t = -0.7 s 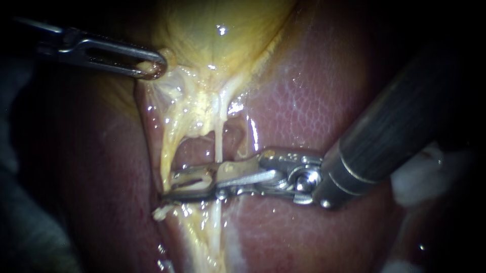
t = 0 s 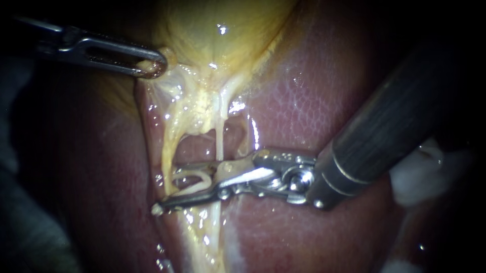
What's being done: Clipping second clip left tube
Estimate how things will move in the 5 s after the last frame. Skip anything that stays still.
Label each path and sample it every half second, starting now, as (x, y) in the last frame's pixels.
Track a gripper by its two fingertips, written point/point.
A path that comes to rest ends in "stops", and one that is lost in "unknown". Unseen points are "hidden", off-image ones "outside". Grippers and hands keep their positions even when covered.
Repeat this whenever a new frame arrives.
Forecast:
white surgical clip: (188, 186) (202, 184) (216, 181) (231, 180) (245, 182) (246, 184) (241, 180) (231, 178) (217, 181) (198, 190) (188, 194)
closed white surgical clip: (176, 204) (182, 203) (188, 202) (192, 201) (192, 201) (193, 201) (192, 201) (192, 200) (191, 201) (191, 202) (189, 205)
yellowish duct tube: (172, 186) (179, 185) (187, 184) (193, 184) (193, 184) (193, 184) (193, 184) (193, 184) (192, 184) stops
right gripper: (166, 172)/(153, 209) (180, 171)/(169, 207) (193, 169)/(185, 205) (207, 167)/(202, 204) (220, 168)/(216, 208) (220, 170)/(218, 211) (216, 168)/(215, 203) (207, 168)/(206, 198) (197, 172)/(190, 201) (175, 180)/(171, 212) (163, 183)/(162, 216)

